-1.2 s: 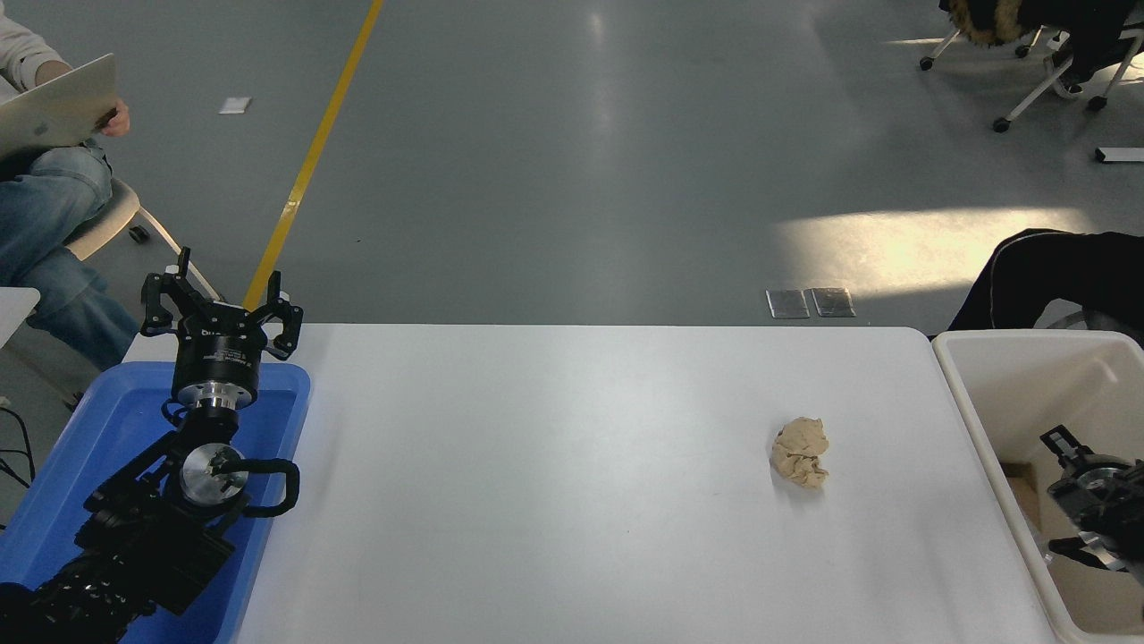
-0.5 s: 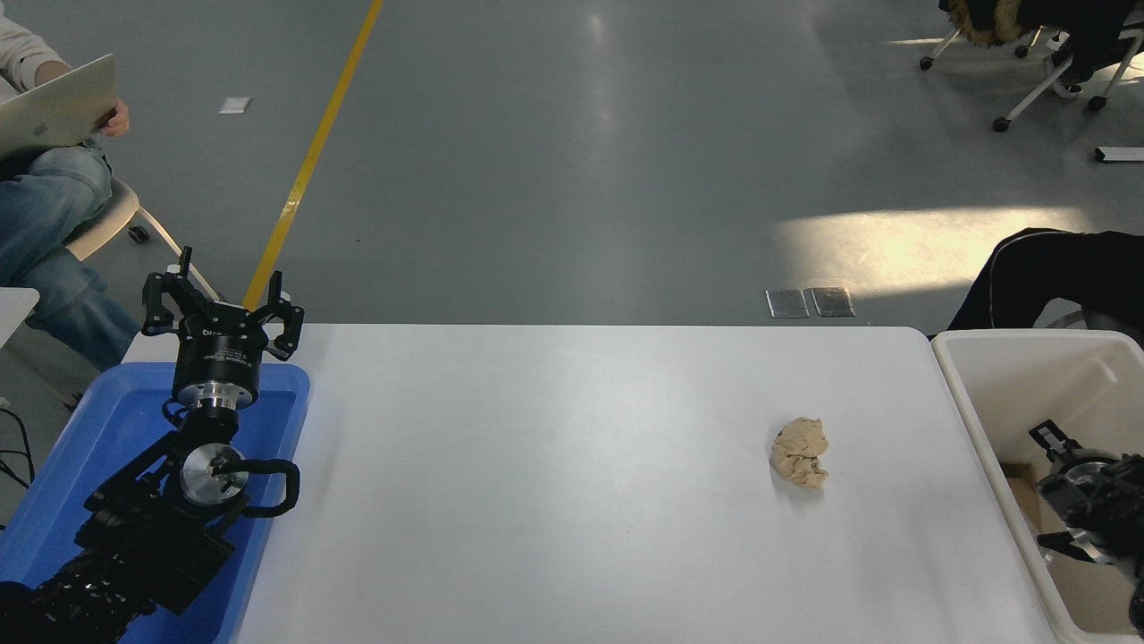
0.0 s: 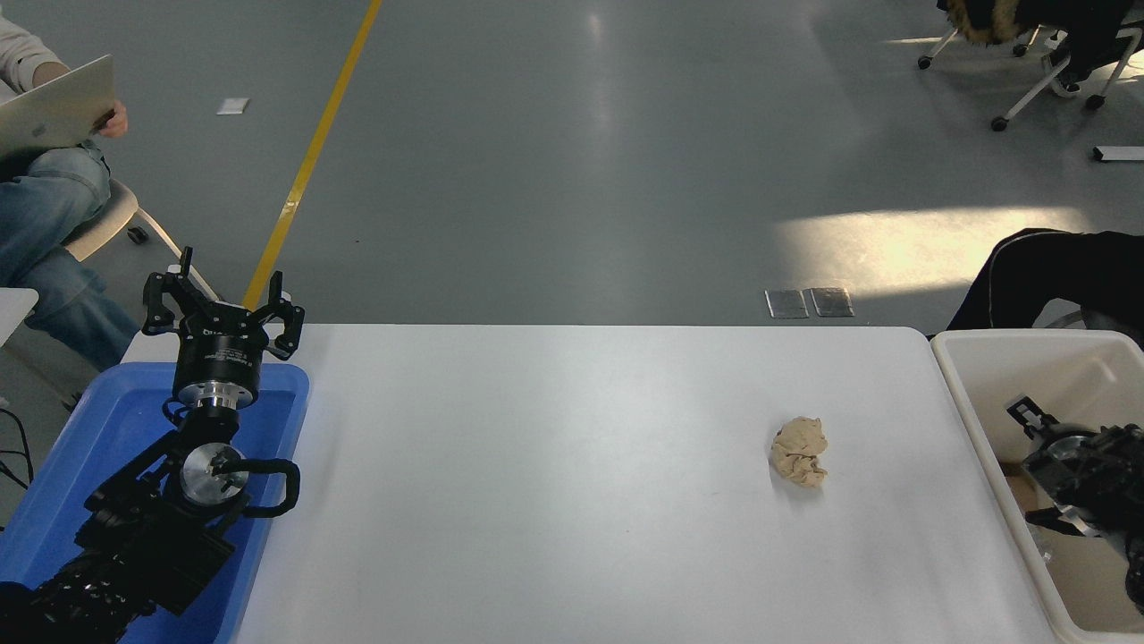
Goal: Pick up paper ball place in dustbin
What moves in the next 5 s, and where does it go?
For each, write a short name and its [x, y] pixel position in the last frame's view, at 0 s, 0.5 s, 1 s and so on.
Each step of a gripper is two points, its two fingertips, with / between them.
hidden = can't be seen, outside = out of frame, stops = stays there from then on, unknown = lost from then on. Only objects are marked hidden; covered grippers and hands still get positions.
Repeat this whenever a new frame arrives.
crumpled brown paper ball: [801, 453] [801, 453] [801, 453] [801, 453] [801, 453] [801, 453] [801, 453] [799, 453] [795, 450] [809, 424] [848, 370]
robot's right gripper: [1019, 402]/[1064, 448] [943, 334]/[997, 370] [868, 284]/[940, 312] [843, 276]/[931, 297] [850, 297]/[931, 320] [835, 363]/[903, 389] [792, 415]/[852, 439] [780, 438]/[833, 457] [792, 459]/[792, 459] [802, 430]/[802, 430] [849, 372]/[849, 372]

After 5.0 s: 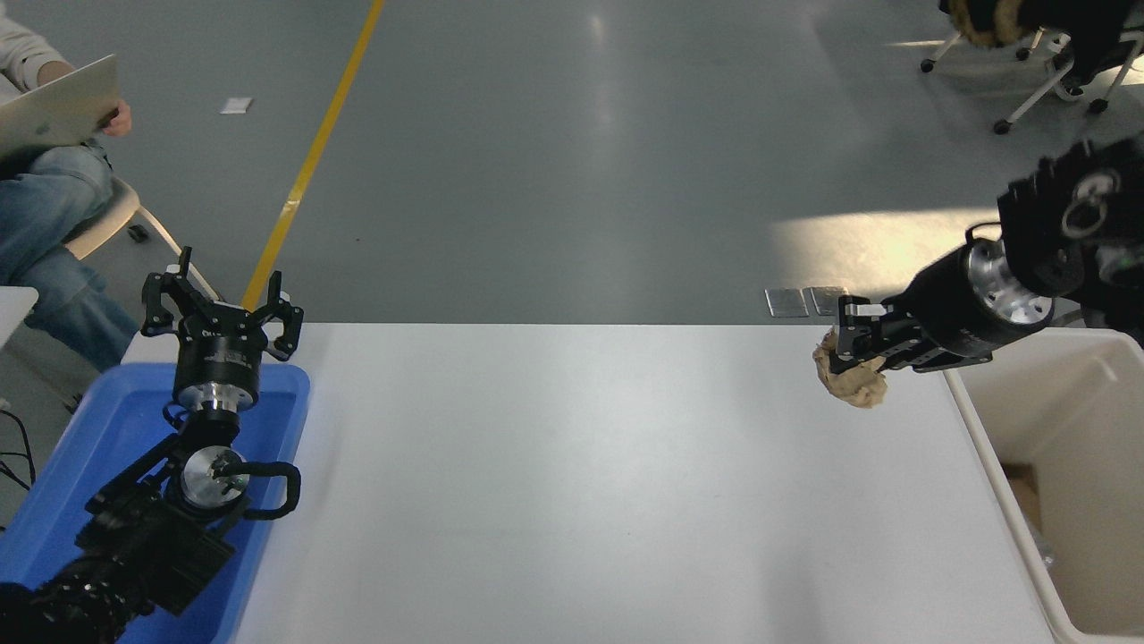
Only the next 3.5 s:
crumpled brown paper ball: [851, 367] [875, 324] [940, 346] [1037, 385] [1092, 435] hidden hidden hidden
robot's right gripper: [851, 366]/[851, 366] [859, 324]/[859, 324] [951, 339]/[951, 339] [1037, 381]/[1037, 381] [1095, 436]/[1095, 436] [1072, 439]/[1142, 492] [1033, 400]/[1094, 454] [964, 330]/[1032, 374]

